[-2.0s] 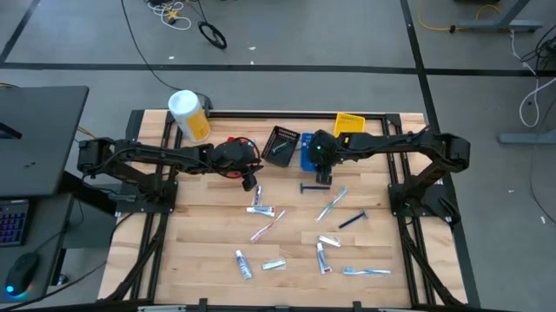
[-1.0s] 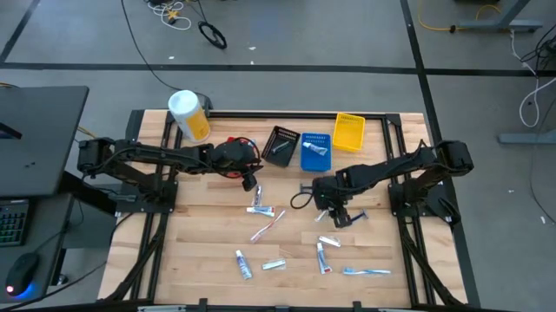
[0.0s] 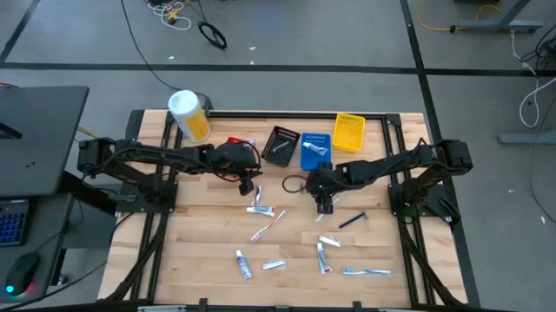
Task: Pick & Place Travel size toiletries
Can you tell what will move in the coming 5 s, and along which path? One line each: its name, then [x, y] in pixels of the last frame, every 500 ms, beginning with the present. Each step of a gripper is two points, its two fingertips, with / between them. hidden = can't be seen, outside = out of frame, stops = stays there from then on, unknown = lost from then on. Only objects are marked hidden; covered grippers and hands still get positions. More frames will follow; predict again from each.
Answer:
dark blue razor: [314, 188] [313, 188] [311, 188] hidden hidden hidden [346, 136] hidden [345, 135] stops
robot's left gripper: [261, 168]/[263, 172] [261, 168]/[263, 172] [261, 167]/[263, 172] [262, 167]/[263, 172] [262, 166]/[263, 171] [262, 166]/[263, 171] [262, 167]/[263, 171] [262, 167]/[263, 171] [263, 173]/[264, 177] [266, 187]/[266, 192] [272, 212]/[273, 217]
robot's right gripper: [313, 196]/[313, 186] [316, 194]/[317, 185] [313, 192]/[313, 190] [325, 142]/[326, 141] [346, 134]/[347, 133] [347, 135]/[350, 134] [347, 132]/[353, 129] [317, 154]/[319, 148] [314, 172]/[314, 165] [313, 176]/[313, 169] [312, 182]/[312, 175]

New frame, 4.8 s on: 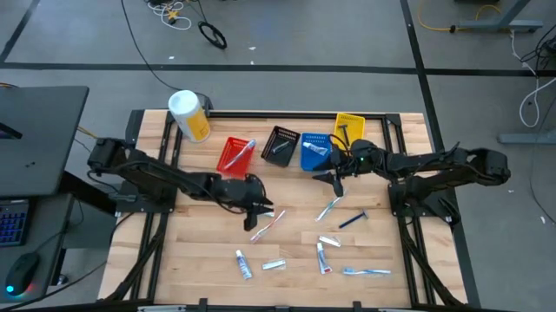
wrapped red toothbrush: [268, 226] [268, 226] [270, 228] [266, 200] [252, 170] [238, 150] stops
robot's left gripper: [273, 204]/[273, 209] [268, 223]/[269, 228] [264, 228]/[265, 231] [268, 216]/[268, 216] [241, 159]/[241, 159] [234, 154]/[234, 154] [235, 153]/[238, 157] [249, 155]/[252, 160] [266, 171]/[268, 177] [266, 182]/[268, 187] [257, 188]/[261, 191]
robot's right gripper: [312, 178]/[312, 170] [312, 194]/[311, 186] [313, 204]/[312, 195] [313, 204]/[311, 195] [312, 203]/[311, 194] [312, 202]/[311, 193] [311, 199]/[310, 190] [312, 203]/[310, 189] stops

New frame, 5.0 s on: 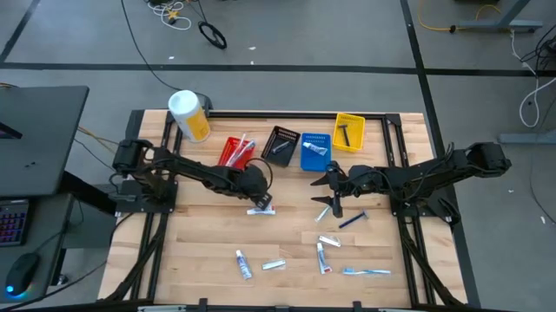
robot's left gripper: [257, 188]/[261, 191] [256, 191]/[261, 194] [259, 191]/[261, 193] [282, 160]/[283, 162] [280, 147]/[282, 150] [276, 145]/[279, 150] [275, 151]/[278, 157] [268, 194]/[268, 202] [255, 201]/[256, 209] [254, 208]/[254, 215] [255, 210]/[255, 214]

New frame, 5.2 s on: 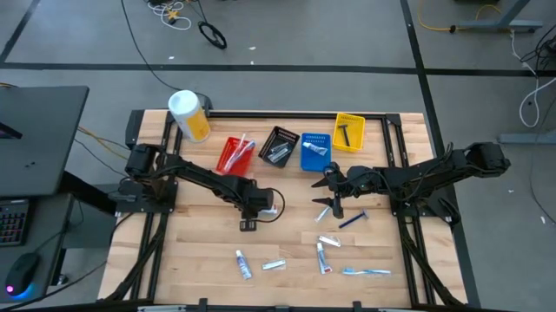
small toothpaste tube: [264, 209] [288, 190] [295, 174] [295, 172] [295, 172] [298, 167] [304, 162] [307, 158] [315, 155] stops
robot's left gripper: [256, 208]/[256, 212] [285, 189]/[285, 193] [285, 171]/[286, 175] stops
robot's right gripper: [312, 201]/[312, 187] [308, 198]/[309, 184] [303, 184]/[306, 173] [302, 174]/[305, 166] [304, 169]/[304, 168] [304, 168]/[304, 168] [308, 163]/[308, 163] [318, 155]/[318, 155] [325, 154]/[325, 154] [326, 152]/[326, 152] [322, 157]/[323, 156]

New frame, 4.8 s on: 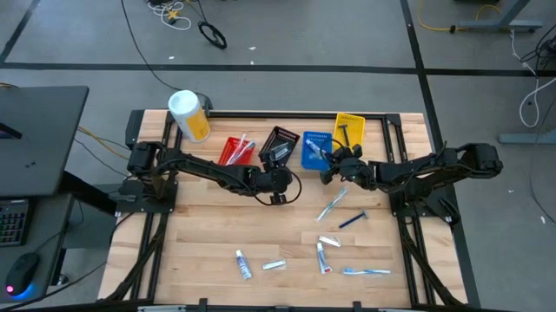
robot's right gripper: [324, 154]/[325, 154] [320, 160]/[322, 158] [316, 167]/[317, 165] [312, 191]/[312, 189] [318, 211]/[317, 208] [319, 212]/[318, 209] [317, 208]/[316, 205] [317, 205]/[317, 202] [318, 206]/[317, 203] [333, 226]/[330, 217] [348, 228]/[346, 219]

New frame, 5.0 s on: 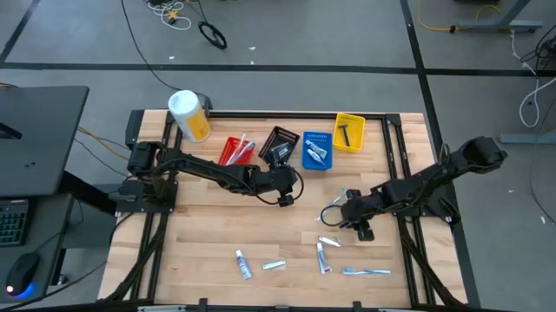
robot's right gripper: [348, 228]/[346, 219] [348, 223]/[347, 219] [335, 219]/[335, 217] [348, 142]/[350, 141] [347, 123]/[349, 122] [345, 123]/[346, 123] [343, 128]/[347, 126] [335, 125]/[339, 122] [317, 148]/[319, 143] [323, 174]/[323, 169] [333, 195]/[332, 190]

